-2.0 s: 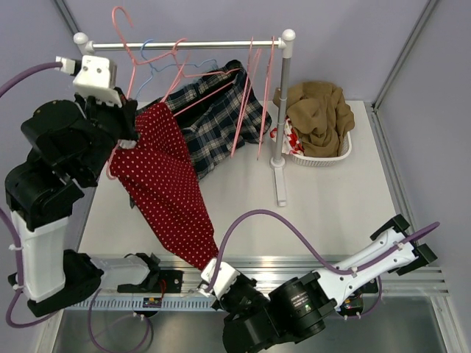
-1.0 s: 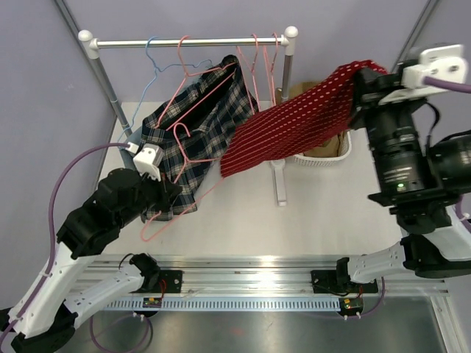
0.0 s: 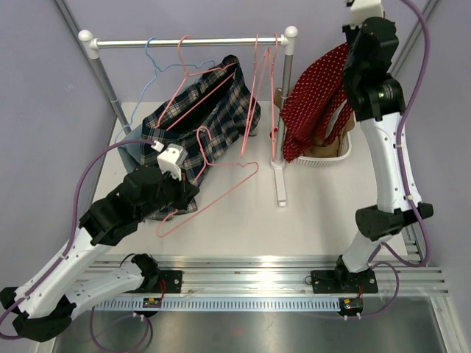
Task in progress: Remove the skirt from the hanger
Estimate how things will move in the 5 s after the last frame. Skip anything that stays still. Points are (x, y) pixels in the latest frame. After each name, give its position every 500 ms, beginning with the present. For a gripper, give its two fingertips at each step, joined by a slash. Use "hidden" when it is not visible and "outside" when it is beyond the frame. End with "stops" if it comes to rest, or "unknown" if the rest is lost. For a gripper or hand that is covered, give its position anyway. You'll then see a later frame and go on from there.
red polka-dot skirt: (318, 101) (315, 119) stops
dark plaid skirt: (197, 134) (197, 134) (195, 136) (194, 137) (194, 137) (194, 137) (193, 137) (193, 137) (188, 139) (179, 143) (183, 150)
light blue denim skirt: (156, 134) (156, 134) hidden (156, 134) (156, 134) (157, 134) (160, 136) (160, 136) (160, 136) hidden (169, 129)
pink wire hanger: (206, 184) (204, 181) (200, 135) (220, 100) (238, 87) (242, 95) (248, 92) (238, 92) (245, 92) stops
pink wire hanger: (193, 87) (193, 87) (193, 87) (193, 87) (193, 87) (193, 87) (193, 87) (193, 87) (187, 81) (175, 69) (183, 78)
robot's left gripper: (199, 189)/(199, 189) (198, 187)/(199, 187) (191, 141)/(192, 141) (217, 102)/(218, 102) (232, 84)/(232, 84) (215, 96)/(221, 97) (154, 79)/(166, 79) (169, 85)/(182, 85) (187, 95)/(187, 95) (176, 81)/(176, 81) (180, 86)/(181, 86)
robot's right gripper: (375, 32)/(376, 31) (322, 55)/(322, 55) (308, 98)/(336, 99) (312, 129)/(339, 131) (310, 137)/(336, 139) (310, 138)/(336, 140) (309, 141)/(334, 143) (309, 143)/(334, 145) (308, 145)/(333, 147) (294, 127)/(318, 120) (155, 174)/(182, 147)

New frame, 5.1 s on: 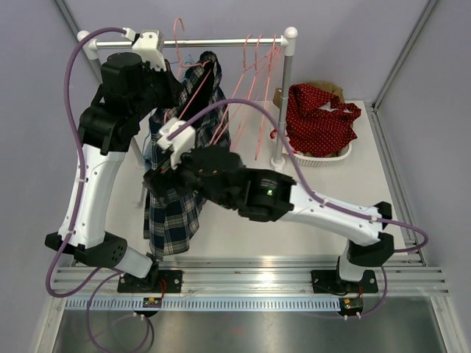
dark plaid skirt: (184, 151) (184, 151) (188, 154) (191, 168) (200, 183) (214, 210) (266, 205) (327, 165) (360, 130) (375, 129) (378, 117)
light blue denim skirt: (169, 129) (163, 131) (160, 134) (165, 132) (169, 134) (175, 132) stops
pink wire hanger: (243, 92) (246, 93) (248, 93) (252, 93) (252, 91) (250, 90) (249, 89) (250, 86) (250, 85) (246, 92) (252, 93)
pink wire hanger: (184, 79) (188, 77) (185, 81) (181, 100) (182, 126) (163, 136) (162, 130) (165, 128) (166, 128) (167, 129) (169, 130)
robot's left gripper: (182, 86)/(182, 86) (186, 86)/(186, 86) (186, 86)/(187, 86) (183, 93)/(184, 93) (186, 121)/(186, 121) (151, 128)/(151, 128) (168, 124)/(169, 125) (168, 123)/(168, 123) (170, 124)/(170, 125) (170, 125)/(170, 125) (174, 126)/(174, 126)
robot's right gripper: (145, 182)/(172, 154) (152, 178)/(164, 168) (154, 177)/(155, 177) (165, 229)/(166, 229) (174, 197)/(175, 197) (216, 189)/(217, 189) (295, 167)/(295, 166) (339, 91)/(340, 91) (433, 13)/(434, 13) (421, 30)/(422, 30) (461, 15)/(462, 15)

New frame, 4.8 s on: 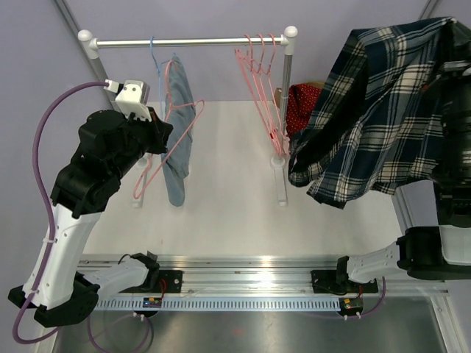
dark plaid skirt: (375, 114) (383, 124) (345, 120) (331, 94) (332, 107) (333, 111) (333, 112) (333, 112) (334, 113) stops
light blue denim skirt: (177, 130) (177, 131) (175, 130) (176, 130) (173, 135) (172, 134) (172, 131) (172, 130) (166, 131) (158, 134) (165, 143)
pink wire hanger: (255, 93) (246, 93) (243, 92) (238, 89) (241, 92) (244, 93) (245, 93) (248, 93) (251, 93) stops
pink wire hanger: (169, 129) (171, 133) (170, 137) (177, 128) (195, 87) (208, 88) (215, 90) (214, 92) (214, 95) (216, 93) (218, 90)
blue wire hanger: (163, 92) (163, 92) (163, 92) (163, 92) (163, 92) (163, 92) (163, 92) (163, 92) (157, 81) (149, 69) (157, 80)
robot's left gripper: (172, 126)/(172, 126) (176, 128)/(176, 128) (174, 133)/(174, 133) (181, 124)/(181, 124) (193, 77)/(194, 77) (201, 90)/(205, 90) (142, 77)/(179, 80) (135, 92)/(168, 92) (164, 99)/(164, 99) (148, 79)/(148, 79) (157, 88)/(157, 88)
robot's right gripper: (445, 21)/(447, 20) (431, 19)/(432, 18) (370, 34)/(370, 34) (361, 33)/(369, 34) (321, 112)/(349, 114) (320, 115)/(348, 120) (317, 126)/(344, 129) (316, 131)/(343, 133) (315, 133)/(342, 135) (296, 101)/(326, 94) (172, 169)/(196, 146)

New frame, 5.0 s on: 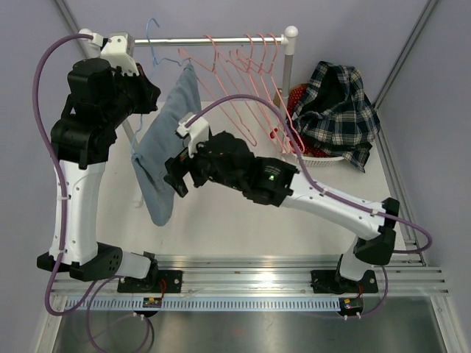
light blue denim skirt: (166, 143) (166, 147) (169, 148) (189, 158) (184, 153) (213, 161) (346, 156) (330, 136) (322, 123) (320, 116) (320, 115)
pink wire hanger: (218, 90) (218, 94) (215, 94) (232, 94) (217, 94) (221, 92) (219, 91) (221, 91) (222, 90) (216, 90) (220, 94)
blue wire hanger: (158, 81) (161, 87) (162, 89) (168, 82) (161, 81) (149, 81) (151, 84) (158, 84) (168, 83) (172, 88) (178, 94)
robot's left gripper: (158, 90)/(159, 90) (162, 95)/(162, 95) (159, 101)/(160, 101) (154, 87)/(154, 87) (149, 87)/(149, 87) (140, 84)/(140, 84) (141, 86)/(141, 86) (148, 89)/(148, 89) (155, 84)/(156, 84) (158, 103)/(174, 103) (117, 154)/(149, 154)
robot's right gripper: (166, 177)/(190, 154) (151, 162)/(164, 152) (170, 176)/(171, 176) (216, 221)/(216, 221) (242, 228)/(243, 228) (286, 194)/(286, 193) (338, 113)/(339, 113) (380, 15)/(381, 15) (311, 91)/(339, 90) (329, 103)/(362, 105) (334, 146)/(363, 147)

